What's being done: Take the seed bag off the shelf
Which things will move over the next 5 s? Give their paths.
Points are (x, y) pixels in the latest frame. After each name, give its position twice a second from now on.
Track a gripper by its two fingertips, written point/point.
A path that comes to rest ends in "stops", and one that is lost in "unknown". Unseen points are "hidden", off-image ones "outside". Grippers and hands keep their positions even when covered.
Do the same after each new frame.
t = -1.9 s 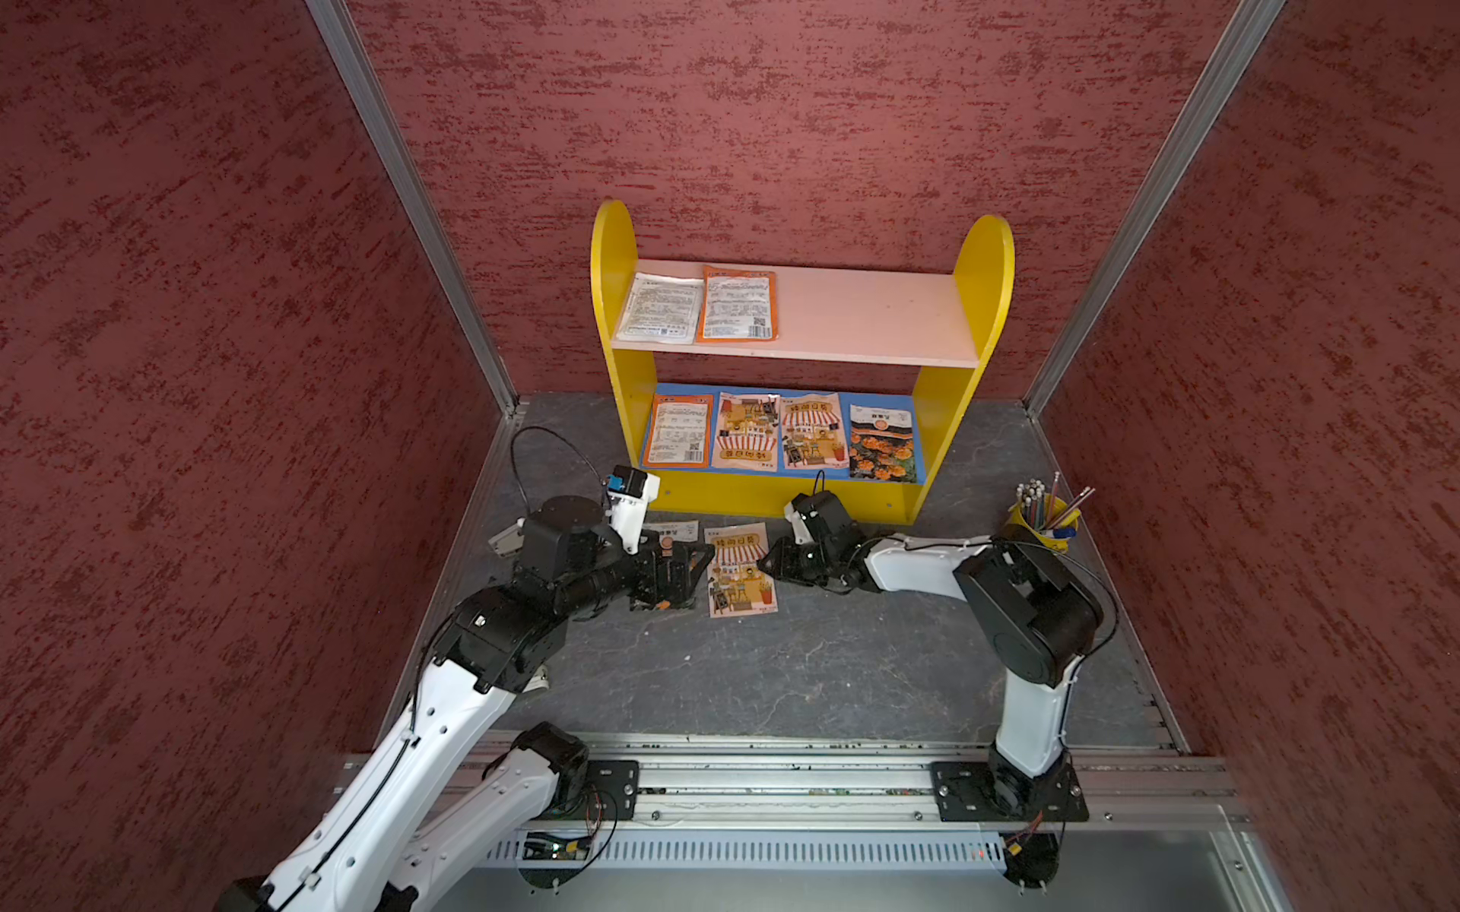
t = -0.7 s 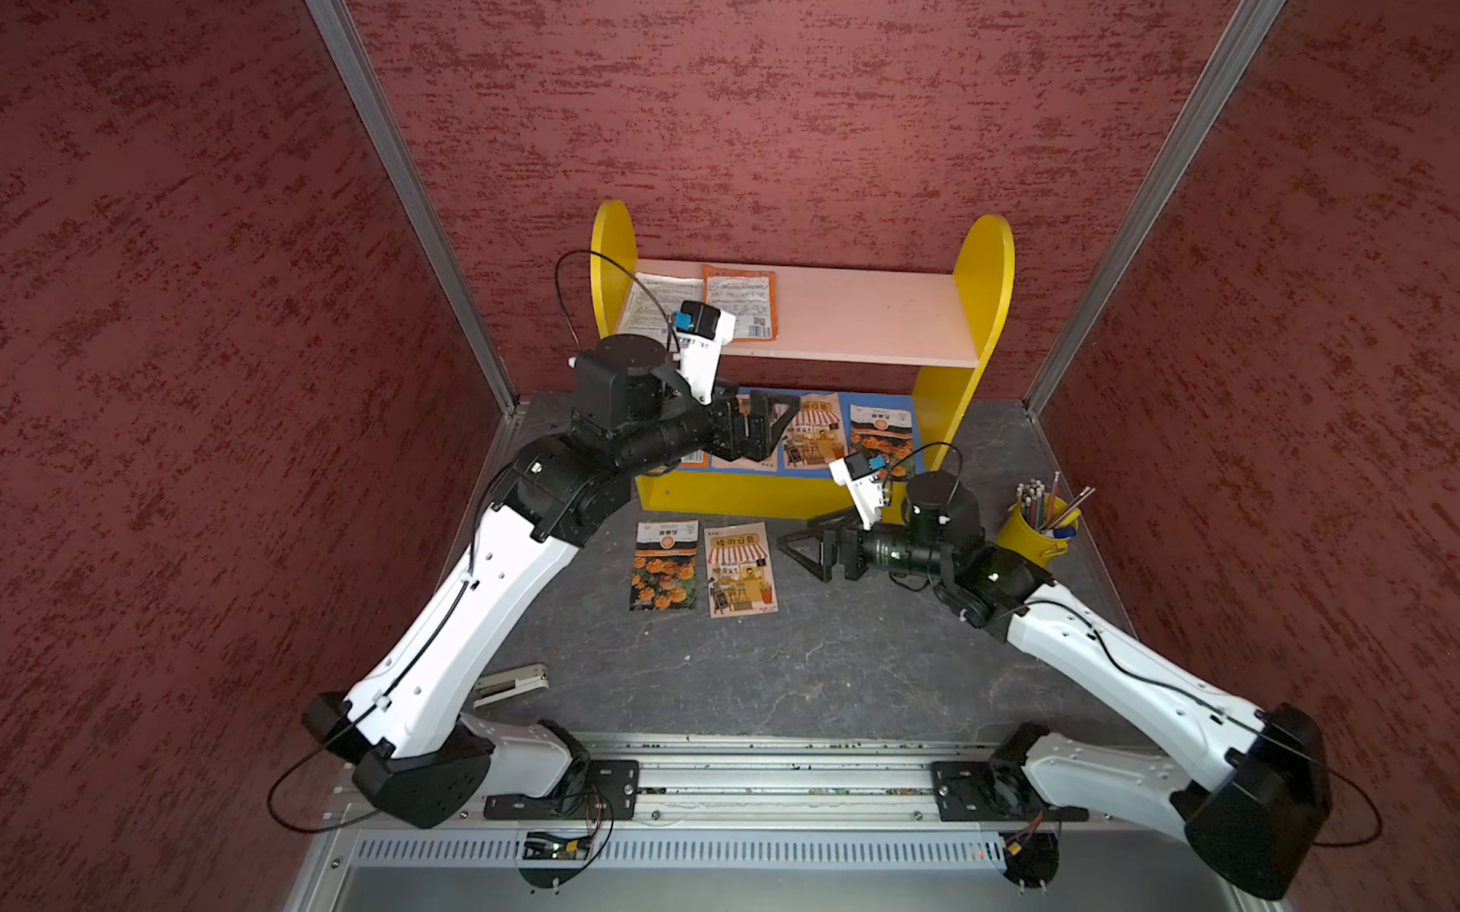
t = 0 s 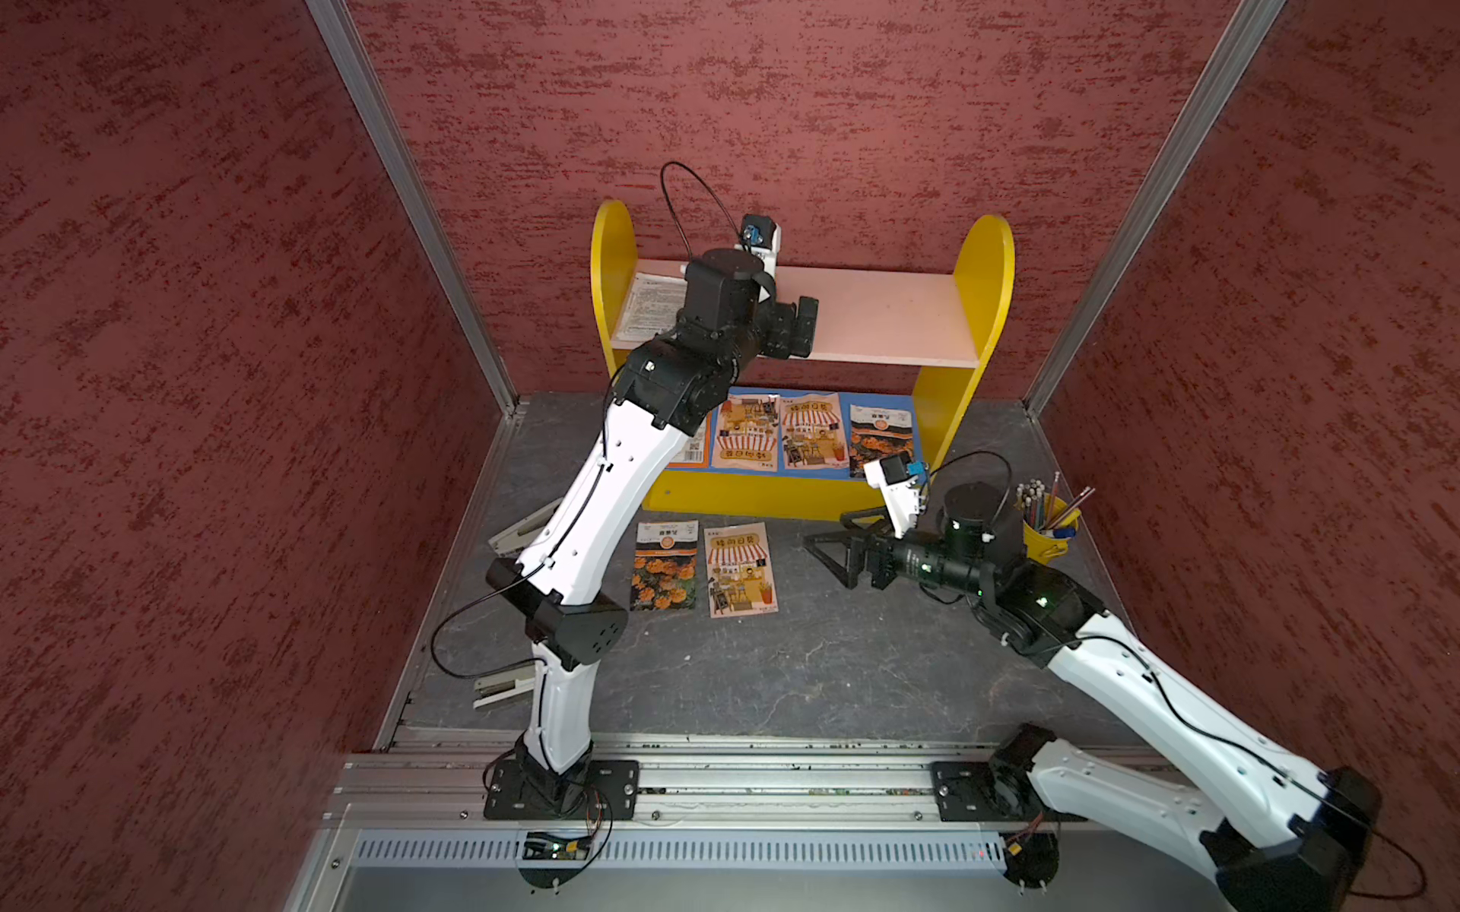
orange-bordered seed bag: hidden (739, 306) (746, 308) (754, 318) (754, 323) (753, 324) (753, 324) (753, 324) (751, 311) (776, 317) (783, 358)
robot's left gripper: (741, 289)/(810, 302) (717, 301)/(782, 309) (736, 312)/(799, 322) (745, 322)/(808, 331) (747, 324)/(810, 331) (749, 298)/(812, 308) (696, 393)/(755, 426) (675, 525)/(723, 561) (690, 543)/(735, 570) (703, 524)/(745, 538) (704, 480)/(736, 479)
robot's right gripper: (804, 543)/(839, 521) (809, 544)/(846, 523) (808, 544)/(846, 524) (807, 538)/(845, 520) (803, 489)/(840, 483) (810, 414)/(831, 433) (793, 355)/(803, 378) (779, 350)/(785, 366) (781, 346)/(782, 350) (811, 359)/(811, 360) (818, 408)/(818, 408)

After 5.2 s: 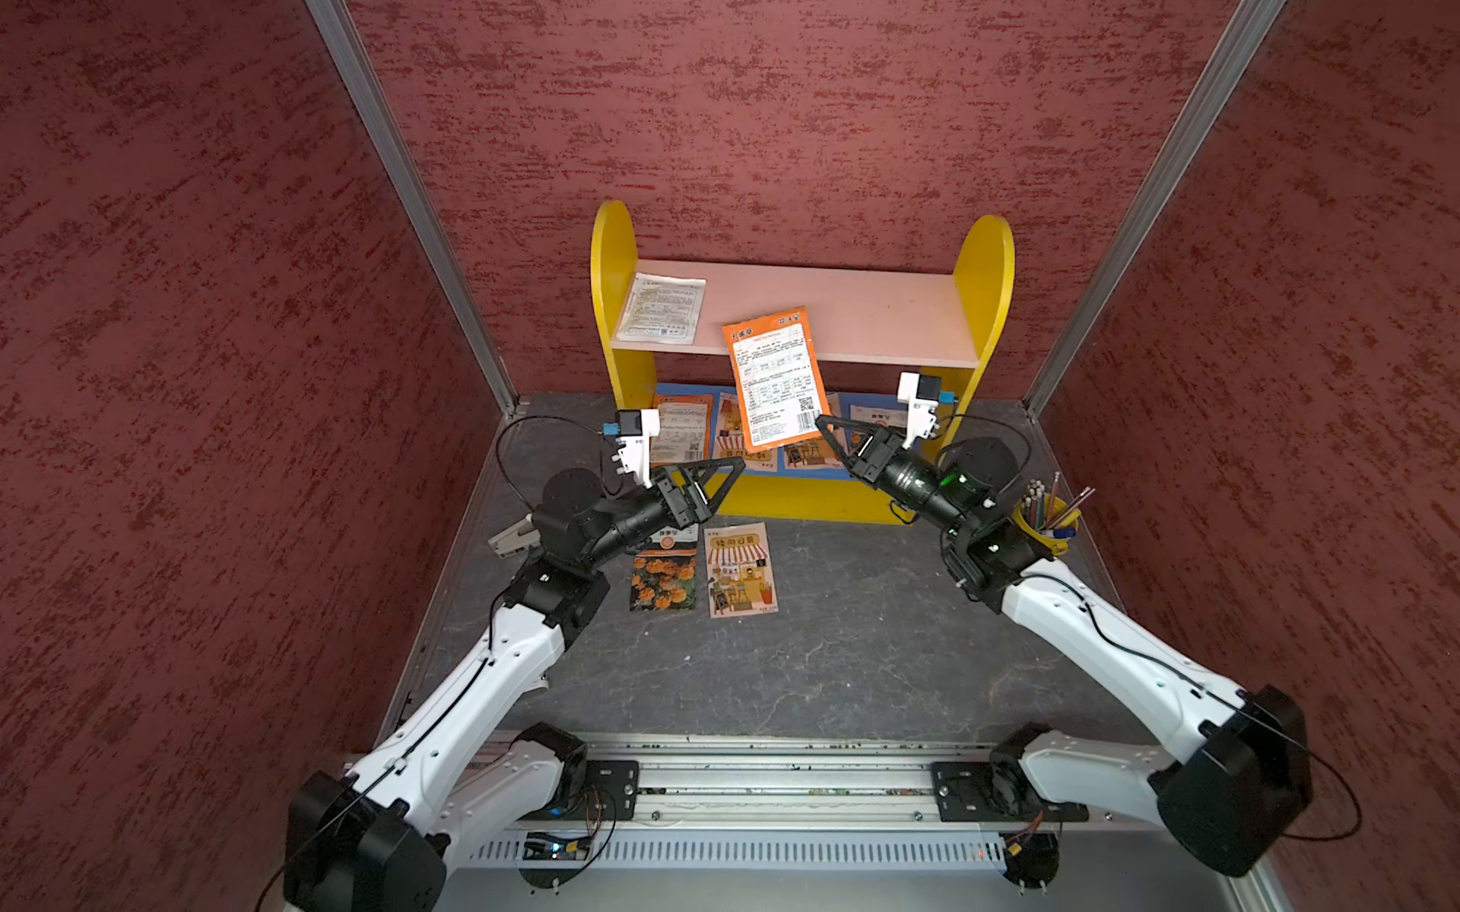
orange-bordered seed bag: (778, 381) (760, 413) (763, 422) (779, 443) (786, 464) (806, 514) (810, 566) stops
robot's left gripper: (715, 463)/(741, 462) (742, 426)/(749, 427) (750, 432)/(750, 432) (763, 453)/(763, 453) (768, 457)/(772, 465) (721, 473)/(749, 481) (698, 515)/(733, 522) (702, 531)/(737, 534) (708, 541)/(744, 543) stops
robot's right gripper: (819, 420)/(819, 420) (810, 450)/(810, 450) (807, 467)/(812, 468) (811, 467)/(815, 463) (814, 472)/(814, 472) (837, 518)/(837, 518) (831, 580)/(832, 580) (823, 572)/(823, 572) (822, 565)/(822, 565) (823, 561)/(824, 562) (822, 568)/(833, 573)

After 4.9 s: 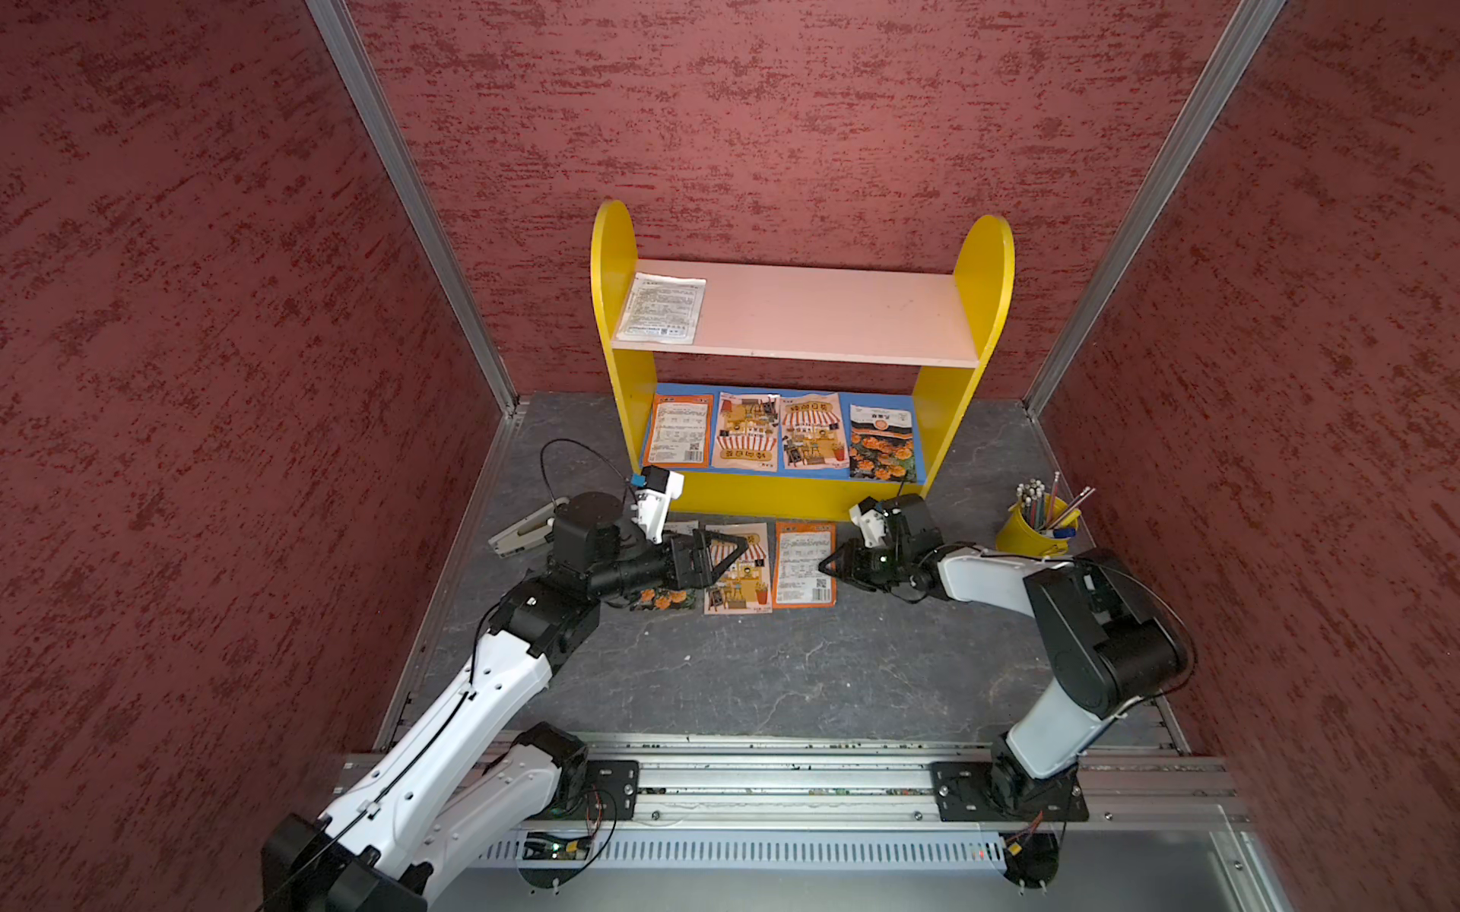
white seed bag: (662, 310) (662, 310) (662, 310) (662, 310) hidden hidden (662, 310) (670, 317) (687, 326) stops
robot's left gripper: (709, 543)/(746, 545) (709, 544)/(746, 544) (726, 498)/(766, 503) (739, 376)/(795, 392) (704, 312)/(772, 328) (652, 282)/(718, 290) (655, 295)/(718, 303) (663, 304)/(725, 315) (684, 317)/(746, 328) (685, 295)/(749, 302) (676, 304)/(742, 318)
robot's right gripper: (820, 566)/(831, 570) (836, 558)/(852, 562) (825, 531)/(844, 530) (832, 520)/(844, 516) (818, 518)/(834, 509) (792, 529)/(814, 519) (789, 525)/(812, 514) (787, 524)/(812, 514) (787, 524)/(811, 514) (786, 518)/(809, 508) (779, 460)/(798, 466)

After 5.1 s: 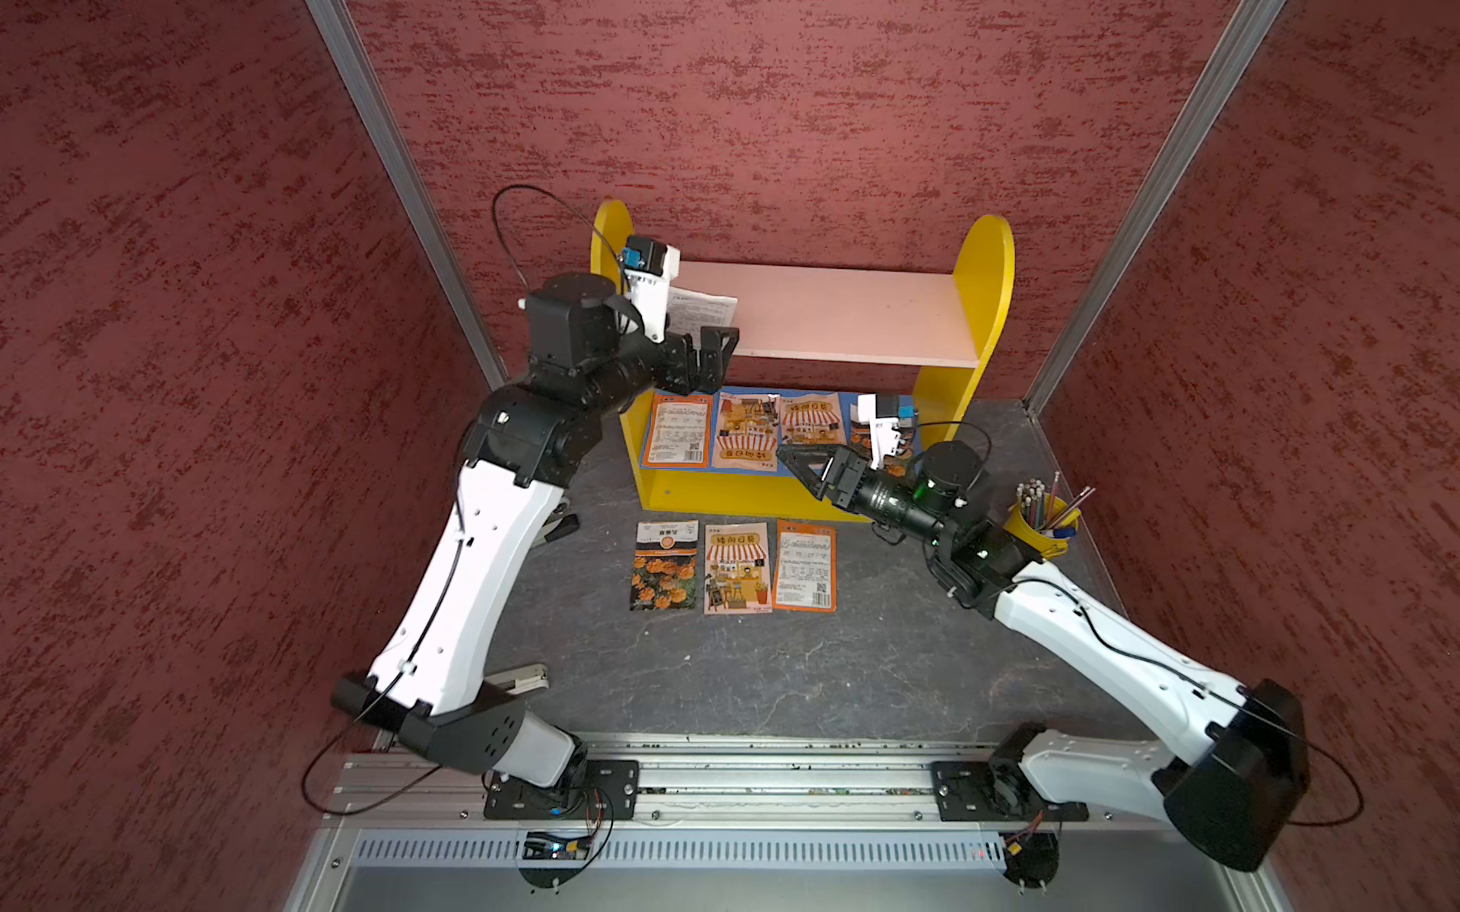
white seed bag: (689, 326) (689, 326) (689, 326) (689, 326) (689, 326) (709, 324) (774, 363) (826, 462) (849, 544) (864, 560) (867, 567)
robot's left gripper: (669, 318)/(736, 334) (643, 447)/(705, 475) (657, 539)/(710, 545) (658, 553)/(709, 558) (662, 555)/(712, 561) (669, 555)/(717, 557) (697, 543)/(739, 549) (713, 540)/(753, 547) stops
robot's right gripper: (779, 450)/(798, 460) (749, 378)/(761, 402) (722, 340)/(730, 364) (707, 337)/(715, 359) (698, 336)/(702, 350) (708, 346)/(708, 347) (795, 379)/(795, 380) (848, 509)/(849, 509) (864, 582)/(865, 583) (876, 596)/(878, 596) (876, 588)/(877, 588)

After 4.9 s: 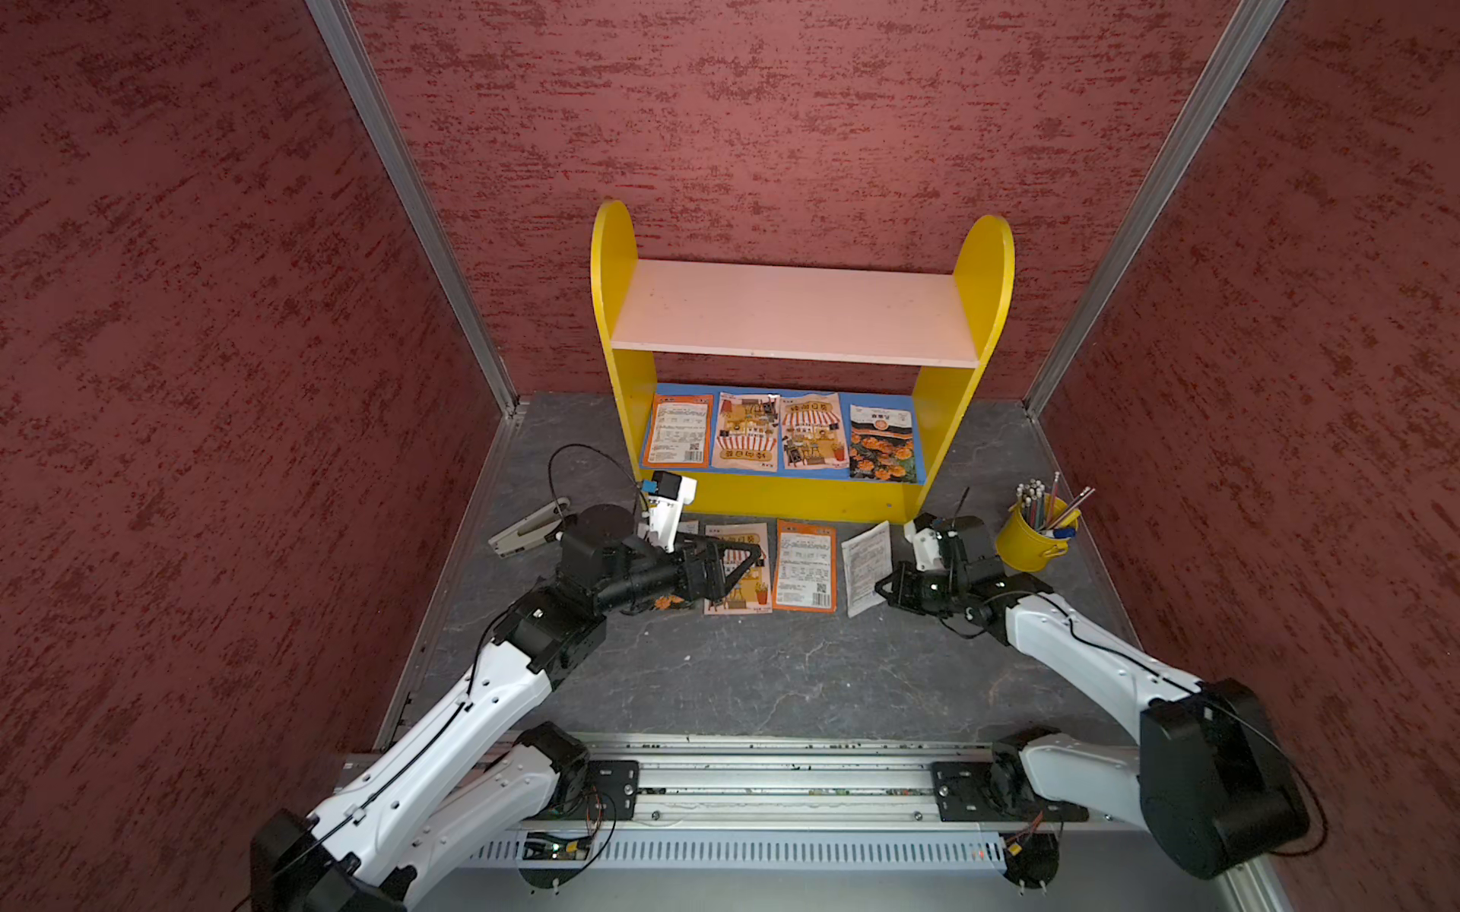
robot's right gripper: (877, 587)/(878, 588) (881, 586)/(882, 586) (884, 588)/(888, 589) (891, 587)/(905, 593) (902, 572)/(943, 590) (895, 529)/(934, 552) (873, 491)/(917, 504) (843, 464)/(897, 461) (841, 432)/(892, 428) (857, 438)/(907, 435) (859, 454)/(907, 450)

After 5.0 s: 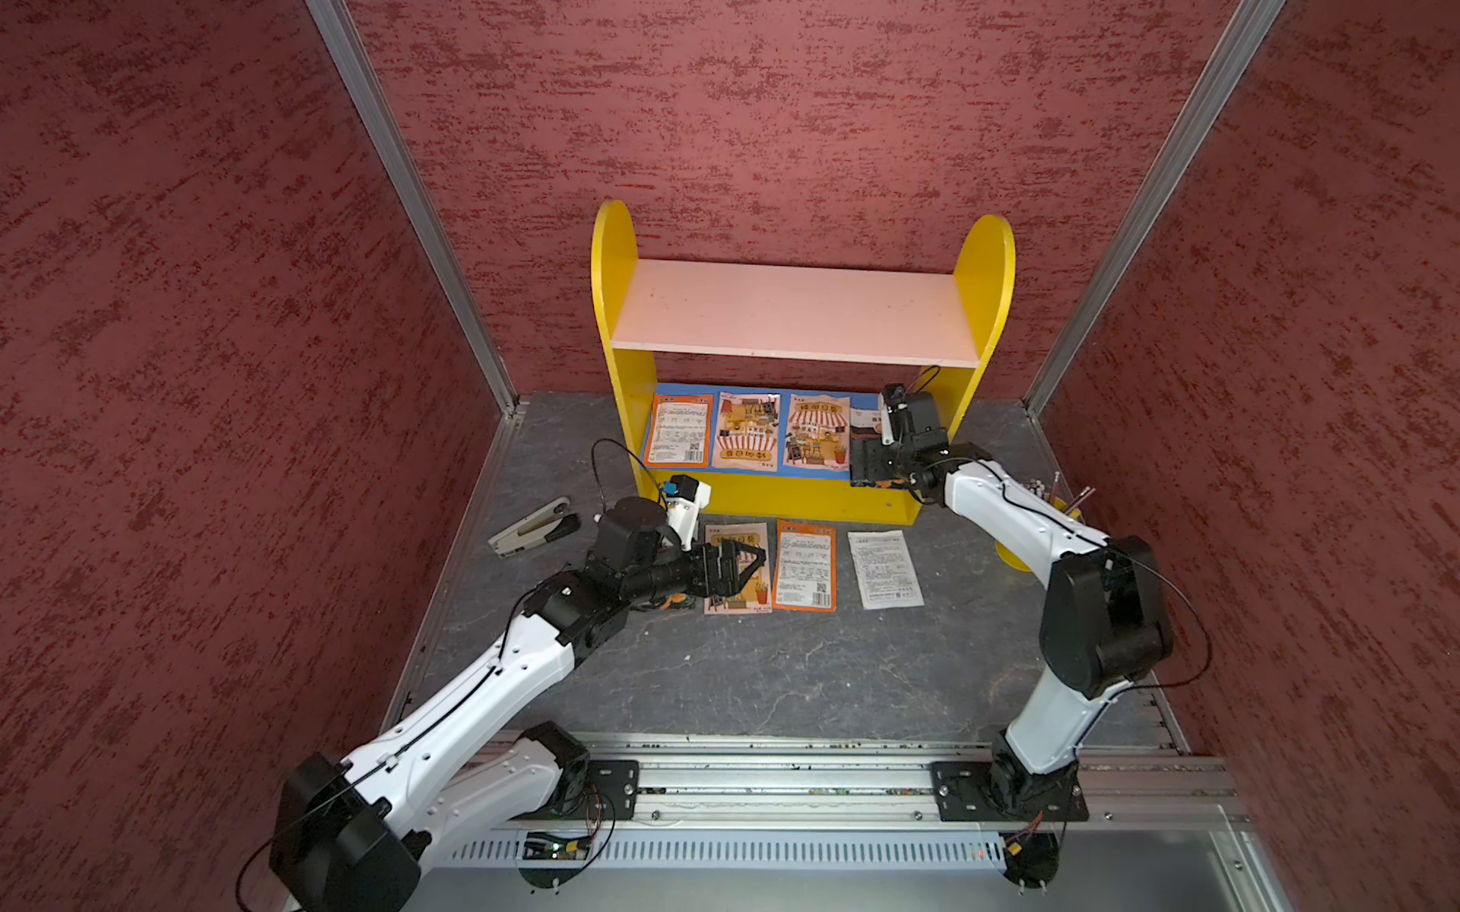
seed bag with orange flowers: (881, 447) (883, 451) (883, 451) (883, 451) (884, 451) (885, 451) (883, 456) (879, 466) (875, 477) (866, 485) (853, 491)
robot's left gripper: (720, 552)/(764, 556) (720, 551)/(765, 556) (724, 543)/(769, 549) (724, 540)/(768, 548) (723, 545)/(767, 553) (724, 547)/(768, 553) (734, 547)/(775, 551) (769, 529)/(802, 529) (820, 488)/(843, 489) (851, 484)/(855, 484) (848, 493)/(848, 493)
robot's right gripper: (859, 454)/(907, 450) (863, 455)/(913, 453) (892, 455)/(943, 461) (897, 494)/(938, 514) (898, 477)/(920, 499) (898, 474)/(907, 486) (913, 477)/(914, 477) (927, 491)/(928, 491) (913, 511)/(913, 512) (897, 518)/(898, 518) (893, 508)/(901, 508)

